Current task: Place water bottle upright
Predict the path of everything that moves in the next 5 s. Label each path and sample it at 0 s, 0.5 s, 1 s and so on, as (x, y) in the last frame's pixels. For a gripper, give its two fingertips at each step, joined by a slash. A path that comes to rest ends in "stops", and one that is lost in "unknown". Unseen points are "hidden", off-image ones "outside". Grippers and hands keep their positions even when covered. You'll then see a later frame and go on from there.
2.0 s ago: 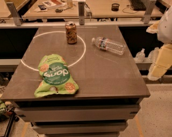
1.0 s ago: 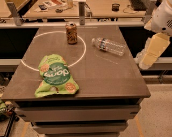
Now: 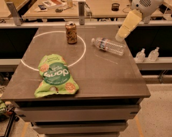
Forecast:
clear plastic water bottle: (109, 46) (109, 46) (109, 46) (109, 46) (109, 46) (109, 46) (109, 46) (109, 46) (109, 46) (109, 46) (109, 39)
robot gripper with yellow fingers: (119, 39)/(134, 15) (111, 39)/(130, 16) (104, 38)/(126, 16) (97, 41)/(123, 25) (94, 43)/(118, 29) (95, 48)/(115, 34) (96, 53)/(114, 38) (97, 54)/(114, 39) (98, 54)/(114, 39) (101, 52)/(110, 41) (102, 44)/(108, 35)

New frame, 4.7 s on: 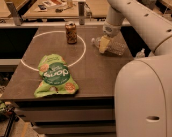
clear plastic water bottle: (109, 46) (109, 36) (108, 25) (105, 14) (102, 12) (103, 13) (99, 15) (94, 18) (92, 24) (93, 29) (95, 35)
robot gripper with yellow fingers: (102, 52)/(108, 42) (102, 40)/(107, 31) (102, 29)/(107, 21) (99, 18)/(104, 11) (97, 14)/(102, 8) (97, 15)/(102, 8) (92, 16)/(99, 10) (87, 19)/(95, 12) (85, 25)/(92, 18) (87, 31)/(94, 24) (88, 36)/(96, 31)

